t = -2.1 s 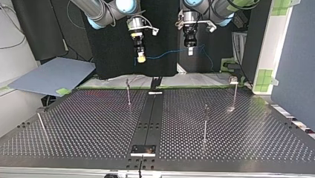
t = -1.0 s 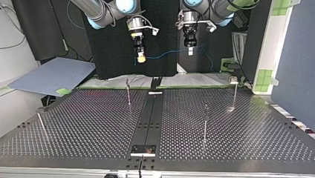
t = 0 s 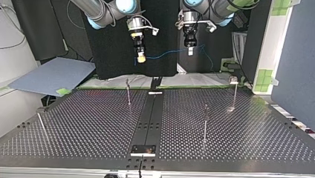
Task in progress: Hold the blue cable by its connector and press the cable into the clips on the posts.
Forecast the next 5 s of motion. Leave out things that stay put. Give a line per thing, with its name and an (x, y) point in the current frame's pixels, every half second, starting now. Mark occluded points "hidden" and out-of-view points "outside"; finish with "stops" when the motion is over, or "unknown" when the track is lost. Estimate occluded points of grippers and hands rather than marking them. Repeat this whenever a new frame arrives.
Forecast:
blue cable: (181, 51) (181, 51) (181, 51) (181, 51) (181, 51) (182, 50) (182, 49) (181, 48) (183, 48) (186, 51) (188, 59)
robot's left gripper: (190, 54) (190, 54) (190, 54) (190, 54) (191, 54) (193, 52) (193, 52) (193, 52) (197, 52) (201, 54) (205, 65)
robot's right gripper: (142, 58) (142, 58) (142, 58) (142, 58) (142, 58) (142, 58) (141, 57) (140, 50) (141, 53) (144, 60) (146, 67)

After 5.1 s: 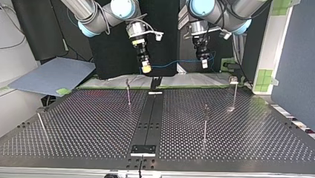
blue cable: (188, 61) (192, 66) (196, 74) (203, 80) (214, 86) (211, 90) (211, 95) (211, 100) (210, 102) (208, 102) (207, 103)
robot's left gripper: (205, 67) (208, 70) (212, 81) (224, 88) (240, 96) (230, 98) (233, 109) (232, 112) (231, 115) (228, 116) (226, 119)
robot's right gripper: (147, 68) (152, 75) (154, 81) (157, 85) (160, 91) (168, 96) (167, 98) (167, 102) (168, 108) (164, 110) (166, 110)

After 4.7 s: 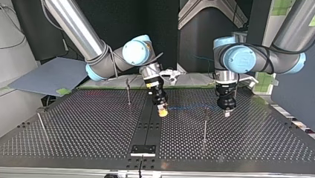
blue cable: (208, 102) (207, 103) (204, 104) (200, 108) (200, 110) (201, 110) (202, 111) (202, 110) (201, 106) stops
robot's left gripper: (228, 116) (224, 123) (225, 128) (223, 131) (224, 130) (228, 133) (230, 126) (226, 113) (219, 108) (216, 105) (211, 104)
robot's right gripper: (165, 110) (165, 112) (160, 117) (149, 124) (143, 125) (145, 125) (146, 124) (147, 124) (149, 123) (151, 122) (151, 122)

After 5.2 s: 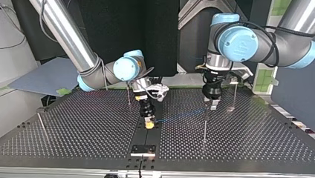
robot's left gripper: (211, 104) (204, 105) (201, 104) (208, 103) (207, 102) (209, 105) (213, 106) (207, 105) (201, 105) (196, 103) (194, 105)

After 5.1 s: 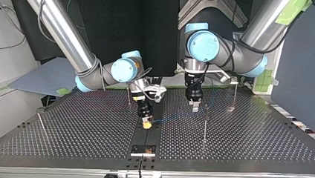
blue cable: (200, 108) (200, 108) (200, 108) (200, 109) (199, 111) (197, 112) (195, 109) (192, 105) (191, 102) (189, 99) (188, 97)
robot's left gripper: (194, 107) (189, 115) (189, 122) (190, 121) (189, 124) (182, 122) (172, 112) (163, 106) (157, 96) (152, 90) (149, 86)
robot's right gripper: (149, 122) (149, 122) (149, 122) (148, 122) (146, 118) (139, 107) (134, 98) (129, 91) (124, 86) (117, 84) (117, 77)

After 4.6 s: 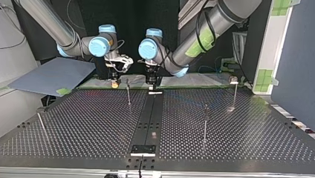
blue cable: (188, 99) (188, 96) (188, 94) (188, 93) (187, 92) (186, 94) (185, 95) (184, 97) stops
robot's left gripper: (151, 89) (148, 85) (150, 81) (148, 76) (150, 72) (147, 74) (142, 78) (139, 80) (137, 83) (138, 84) (135, 82)
robot's right gripper: (117, 83) (117, 77) (117, 78) (117, 75) (115, 77) (112, 77) (108, 79) (104, 80) (102, 82) stops

